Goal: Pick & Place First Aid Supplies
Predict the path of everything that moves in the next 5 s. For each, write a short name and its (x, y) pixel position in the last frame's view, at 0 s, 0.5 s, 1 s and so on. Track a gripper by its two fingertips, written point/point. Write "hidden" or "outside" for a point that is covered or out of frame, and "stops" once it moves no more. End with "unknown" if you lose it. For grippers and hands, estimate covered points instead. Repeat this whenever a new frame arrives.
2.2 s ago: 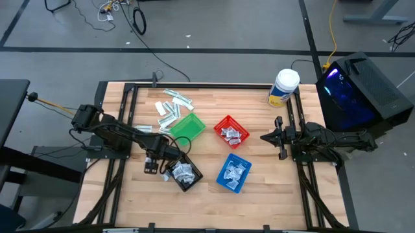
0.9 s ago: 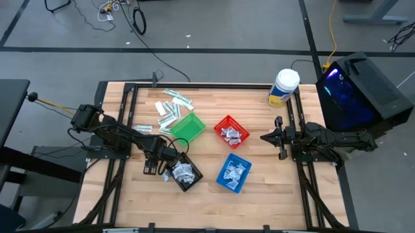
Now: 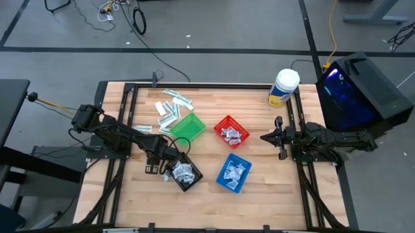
robot's left gripper: (156, 155)/(155, 161) (158, 155)/(157, 160) (173, 157)/(172, 162) (180, 161)/(179, 167) (184, 163)/(183, 168) (184, 162)/(182, 169) (180, 160)/(178, 171) (170, 164)/(168, 174) (152, 168)/(151, 179) (152, 174)/(151, 185) (154, 169)/(156, 183)

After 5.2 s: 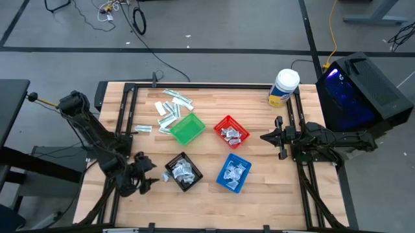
robot's left gripper: (157, 167)/(159, 181) (160, 168)/(163, 180) (163, 167)/(165, 178) (164, 169)/(166, 177) (164, 172)/(165, 176) (164, 173)/(165, 176) (164, 173)/(165, 176) (163, 174)/(164, 177) (160, 176)/(160, 179) stops

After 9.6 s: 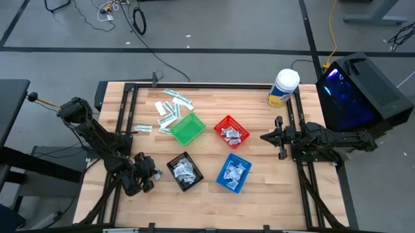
small gray sachet: (158, 175) (156, 176) (162, 174) (170, 172) (176, 170) (182, 169) stops
robot's left gripper: (157, 172)/(157, 173) (154, 174)/(154, 174) (162, 173)/(162, 173) (176, 172)/(176, 172) (182, 176)/(182, 176) (184, 178)/(183, 180) (186, 169)/(183, 176) (179, 142)/(178, 151) (173, 129)/(173, 138) (165, 110)/(168, 118) (160, 99)/(166, 107)

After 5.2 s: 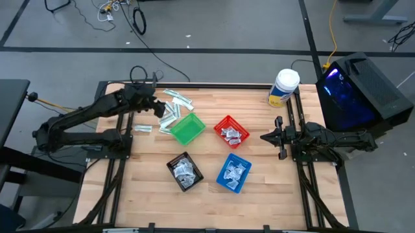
robot's left gripper: (158, 98)/(166, 103) (161, 106)/(167, 114) (161, 108)/(162, 119) (156, 112)/(155, 123) (151, 117)/(150, 127) (146, 123)/(145, 132) (145, 126)/(144, 135) (143, 125)/(142, 135) (144, 126)/(143, 135) (144, 129)/(144, 133) (145, 128)/(144, 132)

